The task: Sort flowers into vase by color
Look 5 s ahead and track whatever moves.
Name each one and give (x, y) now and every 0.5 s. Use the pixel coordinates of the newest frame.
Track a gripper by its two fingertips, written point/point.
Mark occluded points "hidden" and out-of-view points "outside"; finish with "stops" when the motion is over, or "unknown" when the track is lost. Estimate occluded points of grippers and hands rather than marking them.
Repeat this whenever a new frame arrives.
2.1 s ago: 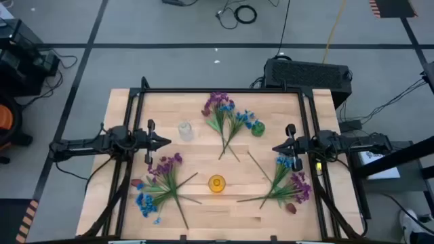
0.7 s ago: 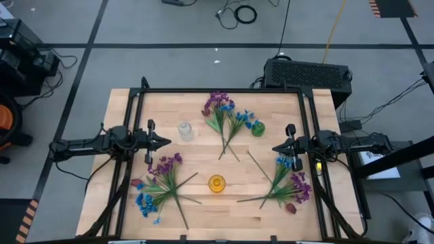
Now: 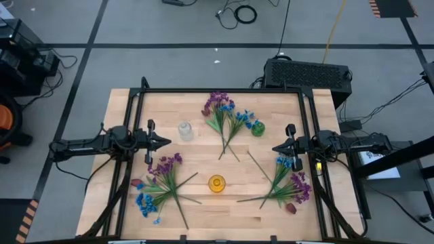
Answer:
robot's left gripper: (171, 142)/(171, 143) (171, 142)/(171, 143) (171, 142)/(171, 143) (171, 142)/(171, 143) (171, 142)/(171, 143) (171, 142)/(171, 143) (171, 142)/(171, 143) (171, 142)/(171, 143) (171, 141)/(171, 142) (171, 141)/(171, 142) (156, 124)/(155, 124)
robot's right gripper: (272, 149)/(272, 149) (272, 149)/(272, 149) (272, 149)/(272, 149) (272, 149)/(272, 149) (272, 148)/(272, 148) (272, 143)/(272, 143) (277, 118)/(277, 118) (263, 128)/(263, 128) (251, 149)/(251, 149) (248, 153)/(248, 153) (243, 154)/(243, 154)

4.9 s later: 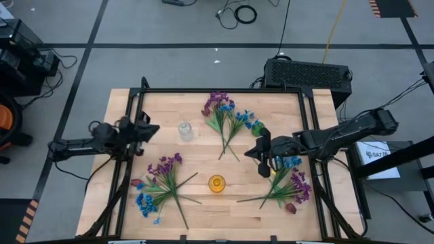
dark red tulip: (219, 132) (219, 132) (219, 132) (219, 132) (219, 132) (219, 132) (219, 132) (219, 132) (220, 132) (215, 119) (209, 115)
blue flower bunch: (237, 127) (237, 127) (237, 127) (237, 127) (237, 127) (237, 127) (237, 127) (237, 126) (239, 125) (243, 122) (247, 120)
robot's left gripper: (159, 126)/(159, 127) (167, 115)/(167, 116) (191, 130)/(191, 131) (192, 132)/(192, 133) (187, 129)/(187, 130) stops
robot's right gripper: (244, 154)/(244, 154) (242, 149)/(242, 149) (242, 149)/(242, 149) (237, 145)/(237, 145) (220, 133)/(221, 131) (216, 130)/(219, 126) (216, 132)/(219, 127) (217, 133)/(220, 128) (218, 130)/(218, 130) (215, 116)/(215, 116) (209, 112)/(209, 112)

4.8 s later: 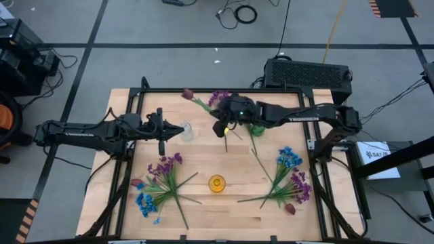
dark red tulip: (210, 113) (207, 119) (216, 126) (210, 132) (205, 138) (202, 138) (199, 138) (189, 132) (180, 127) (171, 121) (169, 115)
robot's left gripper: (184, 129)/(184, 130) (185, 131)/(185, 132) (196, 129)/(195, 139) (203, 128)/(202, 141) (207, 131)/(205, 145) (208, 134)/(206, 149) (207, 138)/(206, 142) (203, 139)/(203, 140) (185, 124)/(185, 125) (179, 120)/(179, 121) (177, 112)/(177, 113)
robot's right gripper: (210, 112)/(210, 112) (212, 125)/(212, 125) (217, 131)/(217, 131) (214, 136)/(214, 136) (205, 141)/(205, 141) (201, 141)/(201, 141) (201, 141)/(201, 141) (208, 144)/(210, 136) (233, 147)/(234, 137) (237, 149)/(239, 140) (241, 153)/(242, 144)

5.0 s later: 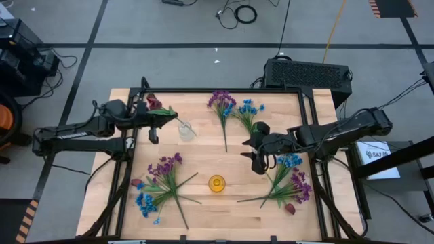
dark red tulip: (169, 115) (157, 109) (151, 106) (155, 109) (158, 112) (164, 113) (172, 115) (183, 117) (194, 119) (206, 122) (215, 119)
robot's left gripper: (177, 112)/(177, 113) (152, 98)/(153, 99) (160, 105)/(160, 106) (163, 106)/(163, 107) (166, 110)/(166, 111) (169, 110)/(169, 111) (183, 114)/(183, 114) (188, 114)/(188, 115) (204, 119)/(204, 119) (215, 122)/(215, 123) (216, 124)/(216, 125)
robot's right gripper: (241, 153)/(242, 144) (238, 157)/(239, 148) (234, 156)/(236, 147) (234, 156)/(236, 147) (235, 156)/(236, 147) (232, 150)/(233, 141) (224, 148)/(225, 138) (214, 149)/(216, 140) (211, 135)/(215, 126) (213, 133)/(216, 126) (214, 130)/(215, 128)

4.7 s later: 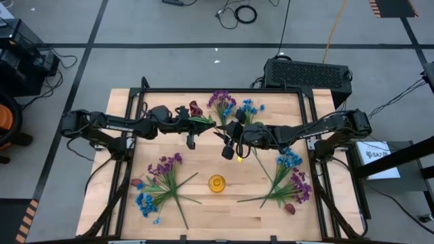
dark red tulip: (210, 123) (219, 117) (228, 111) (240, 105) (256, 103) (258, 104) (256, 104) (256, 104) (256, 104) (254, 105) (251, 106)
robot's right gripper: (214, 131)/(215, 128) (214, 130)/(215, 128) (216, 128)/(216, 127) (244, 111)/(244, 111) (256, 111)/(256, 111) (256, 108)/(256, 108) (255, 106)/(255, 106) (256, 106)/(256, 105) (256, 108)/(256, 107) (255, 110)/(257, 108) (254, 113)/(259, 108)

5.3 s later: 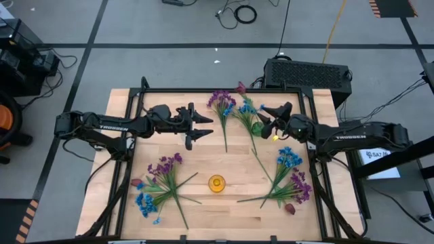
dark red tulip: (276, 187) (276, 187) (276, 187) (276, 187) (276, 187) (276, 187) (276, 187) (276, 187) (276, 187) (275, 187) (265, 180)
robot's left gripper: (213, 121)/(213, 131) (213, 125)/(213, 134) (216, 149)/(212, 160) (193, 187)/(190, 198) (186, 190)/(185, 201) (191, 191)/(191, 201) (192, 192)/(192, 202) (199, 195)/(198, 206) (198, 199)/(196, 210) (196, 202)/(194, 213) (196, 202)/(194, 213)
robot's right gripper: (257, 113)/(262, 108) (256, 126)/(259, 121) (259, 138)/(262, 132) (261, 150)/(263, 143) (261, 155)/(263, 149) (259, 159)/(261, 153) (257, 178)/(260, 173) (260, 172)/(263, 169) (267, 179)/(270, 176) (269, 178)/(269, 178) (258, 172)/(258, 172)

